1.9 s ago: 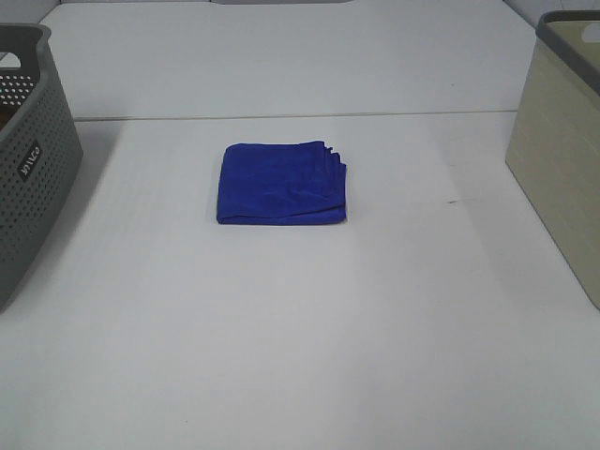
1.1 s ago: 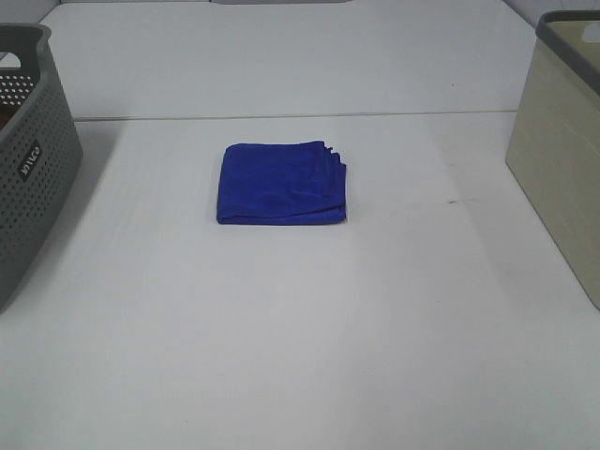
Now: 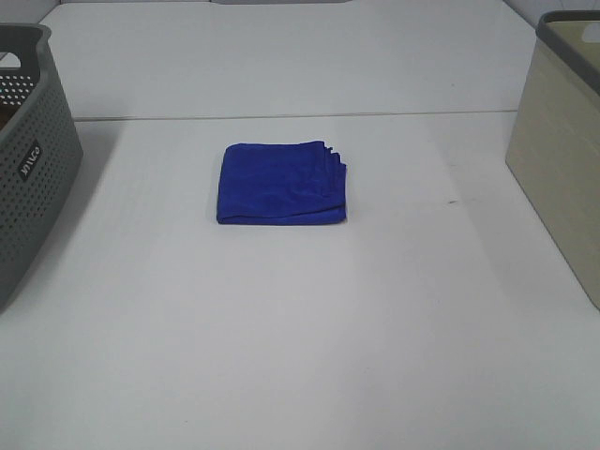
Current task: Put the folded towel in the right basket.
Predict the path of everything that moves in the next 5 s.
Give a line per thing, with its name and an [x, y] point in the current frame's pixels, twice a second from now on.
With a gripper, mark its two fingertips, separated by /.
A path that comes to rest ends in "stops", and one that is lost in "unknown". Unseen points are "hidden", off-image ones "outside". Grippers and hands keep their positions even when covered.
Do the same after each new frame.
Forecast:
folded blue towel: [281, 184] [281, 184] [281, 184] [281, 184] [281, 184] [281, 184] [281, 184] [281, 184] [280, 184] [274, 185] [239, 186]
black robot gripper: outside outside outside outside outside outside [406, 45]/[490, 74] [330, 129]/[392, 154] [312, 162]/[367, 186] [279, 172]/[333, 190] [260, 191]/[284, 194]

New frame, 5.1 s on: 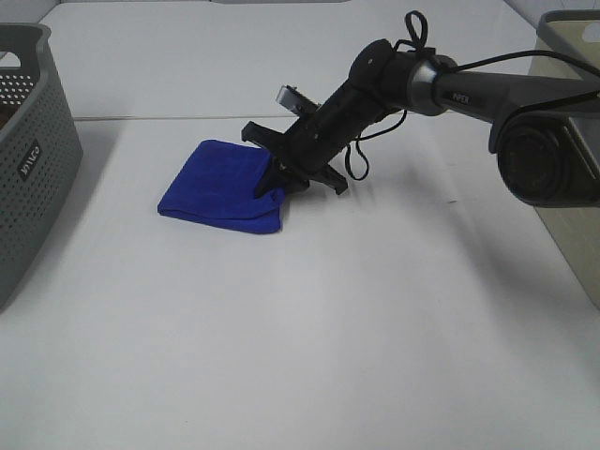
folded blue towel: [228, 187] [324, 40] hidden hidden hidden hidden hidden hidden hidden hidden hidden

